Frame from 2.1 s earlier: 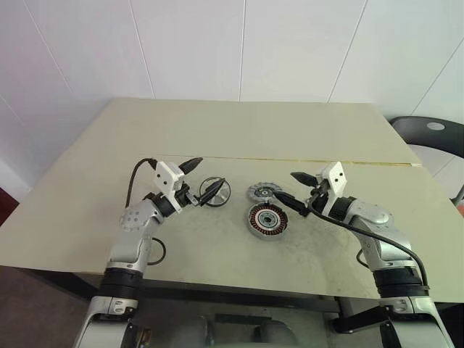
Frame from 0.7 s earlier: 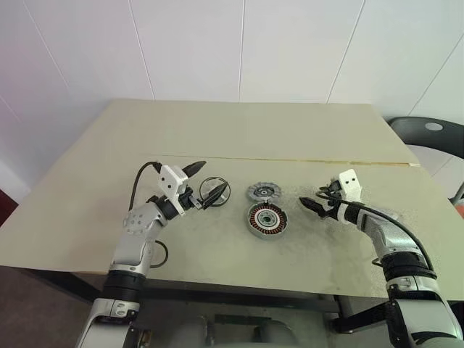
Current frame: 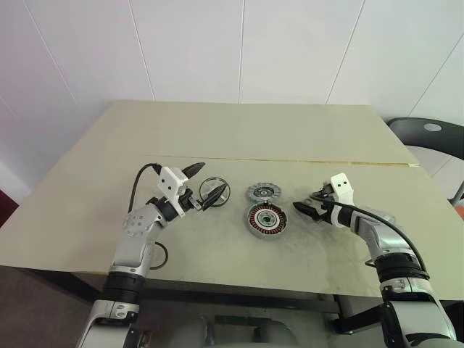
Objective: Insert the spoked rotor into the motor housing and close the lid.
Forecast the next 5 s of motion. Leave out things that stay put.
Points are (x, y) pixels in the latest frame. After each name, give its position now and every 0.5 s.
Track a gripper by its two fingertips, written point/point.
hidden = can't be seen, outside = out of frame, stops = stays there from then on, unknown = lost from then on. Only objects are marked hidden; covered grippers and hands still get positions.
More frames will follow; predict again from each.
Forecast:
left gripper: (205, 163)/(227, 183) (204, 164)/(226, 184) (204, 167)/(225, 187) (207, 174)/(228, 194) (208, 179)/(228, 199) (210, 183)/(229, 204) (210, 183)/(229, 204) (209, 183)/(229, 204) (209, 183)/(228, 203) (203, 183)/(222, 201) (210, 185)/(220, 196)
right gripper: (293, 203)/(311, 194) (292, 204)/(307, 195) (289, 200)/(294, 196) (277, 198)/(282, 193) (271, 208)/(275, 203) (264, 218)/(268, 213) (263, 218)/(266, 213) (262, 214)/(265, 209) (261, 207)/(264, 203) (261, 190)/(265, 187) (269, 194)/(271, 191)

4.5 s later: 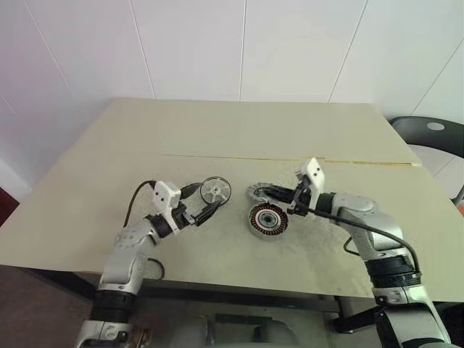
spoked metal rotor: (215, 191) (217, 190) (219, 188) (226, 188) (230, 186) (245, 184) (269, 191) (279, 203) (278, 206) (276, 211) (274, 219)
round gray motor lid: (265, 192) (265, 192) (265, 192) (270, 193) (270, 193) (270, 193) (270, 193) (270, 193) (270, 193) (270, 193) (277, 197)
left gripper: (203, 183)/(222, 201) (210, 185)/(220, 196) (216, 186)/(219, 191) (226, 180)/(226, 185) (230, 183)/(230, 189) (244, 182)/(244, 187) (268, 190)/(266, 194) (278, 203)/(277, 207) (278, 204)/(277, 208) (277, 205)/(275, 210) (273, 203)/(271, 208)
right gripper: (261, 190)/(265, 187) (269, 194)/(271, 191) (276, 199)/(277, 196) (280, 201)/(281, 198) (290, 211)/(291, 208) (299, 221)/(300, 218) stops

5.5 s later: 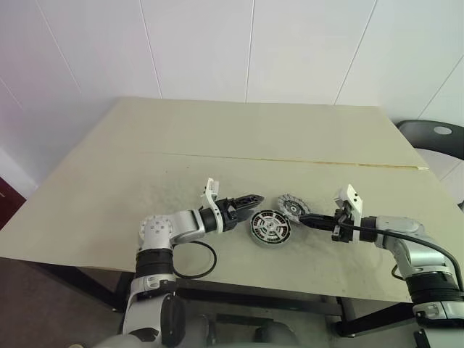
spoked metal rotor: (270, 226) (270, 226) (271, 226) (271, 227) (272, 227) (271, 225) (272, 219) (273, 213) (274, 214) (274, 219) (277, 221)
round motor housing with copper coils: (270, 228) (270, 228) (271, 229) (271, 229) (272, 229) (271, 228) (271, 222) (273, 215) (274, 217) (274, 221) (276, 224)
round gray motor lid: (294, 208) (292, 209) (292, 209) (294, 210) (294, 209) (294, 209) (301, 216) (310, 230) (312, 231) (313, 228) (314, 226)
left gripper: (264, 197)/(262, 200) (251, 192)/(251, 195) (228, 191)/(228, 193) (225, 199)/(226, 201) (225, 198)/(226, 200) (225, 196)/(225, 198) (225, 196)/(225, 198) (227, 195)/(227, 197) (228, 195)/(228, 197) (230, 195)/(230, 197) (232, 196)/(232, 198)
right gripper: (298, 220)/(299, 217) (295, 221)/(296, 217) (285, 222)/(283, 216) (288, 239)/(283, 219) (294, 249)/(281, 216) (292, 240)/(281, 217) (292, 234)/(285, 218) (293, 233)/(286, 218) (292, 232)/(285, 218) (291, 230)/(282, 219) (286, 221)/(278, 212)

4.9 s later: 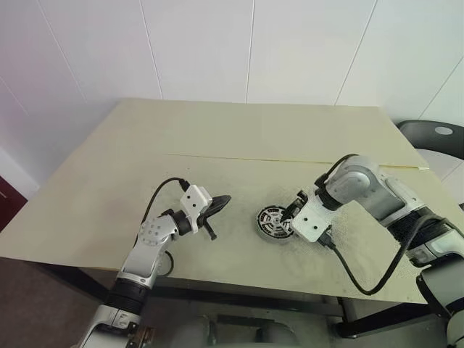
spoked metal rotor: (276, 221) (278, 222) (278, 222) (278, 222) (278, 222) (278, 222) (278, 222) (285, 218) (293, 213) (289, 212) (289, 212)
round motor housing with copper coils: (276, 224) (277, 225) (277, 225) (277, 225) (277, 225) (277, 225) (277, 225) (283, 221) (292, 217) (289, 214) (289, 214)
round gray motor lid: (314, 226) (315, 225) (314, 224) (312, 223) (315, 223) (315, 223) (315, 223) (316, 213) (318, 201) (319, 190) (318, 189)
left gripper: (231, 196)/(231, 198) (236, 196)/(236, 199) (238, 204)/(239, 207) (239, 206)/(239, 208) (238, 206)/(239, 208) (236, 206)/(237, 208) (236, 206)/(236, 208) (236, 209)/(236, 211) (237, 211)/(237, 213) stops
right gripper: (290, 229)/(280, 221) (272, 188)/(273, 176) (282, 189)/(281, 182) (295, 253)/(297, 245) (299, 249)/(298, 240) (302, 244)/(299, 235) (318, 240)/(316, 227) (320, 229)/(318, 219) (320, 216)/(317, 210) (319, 202)/(319, 198) (320, 198)/(324, 193)

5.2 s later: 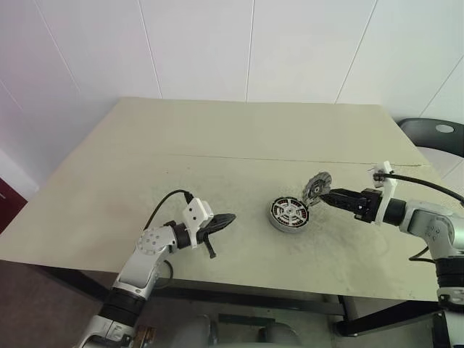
round gray motor lid: (317, 189) (294, 198) (287, 200) (287, 201) (287, 201) (287, 202) (285, 199) (289, 203) (293, 212) stops
left gripper: (235, 215)/(236, 217) (236, 215)/(237, 217) (237, 215)/(238, 217) (231, 210)/(232, 212) (227, 207)/(228, 209) (228, 207)/(229, 209) (228, 208)/(229, 210) (228, 208)/(229, 210) (228, 209)/(229, 211) (229, 208)/(231, 211) (232, 208)/(233, 210)
right gripper: (320, 196)/(326, 191) (304, 201)/(312, 197) (291, 198)/(300, 195) (275, 199)/(290, 189) (268, 200)/(287, 187) (272, 200)/(290, 189) (271, 198)/(286, 185) (276, 204)/(288, 188) (282, 214)/(291, 196) stops

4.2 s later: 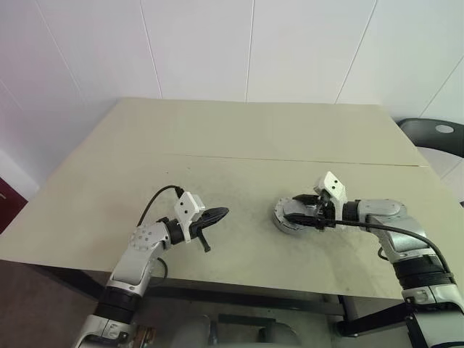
left gripper: (228, 209)/(229, 211) (230, 208)/(232, 210) (233, 208)/(234, 210) (239, 207)/(240, 210) (253, 207)/(253, 210) (266, 207)/(266, 210) (281, 206)/(282, 208) (285, 206)/(285, 208) (288, 205)/(288, 207) (289, 209)/(290, 211) (289, 211)/(290, 213)
right gripper: (283, 216)/(292, 198) (283, 215)/(292, 198) (282, 215)/(292, 199) (282, 216)/(292, 199) (281, 215)/(291, 198) (280, 215)/(290, 198) (278, 215)/(289, 198) (277, 215)/(290, 198) (277, 213)/(292, 199) (284, 208)/(299, 195) (299, 184)/(316, 175)

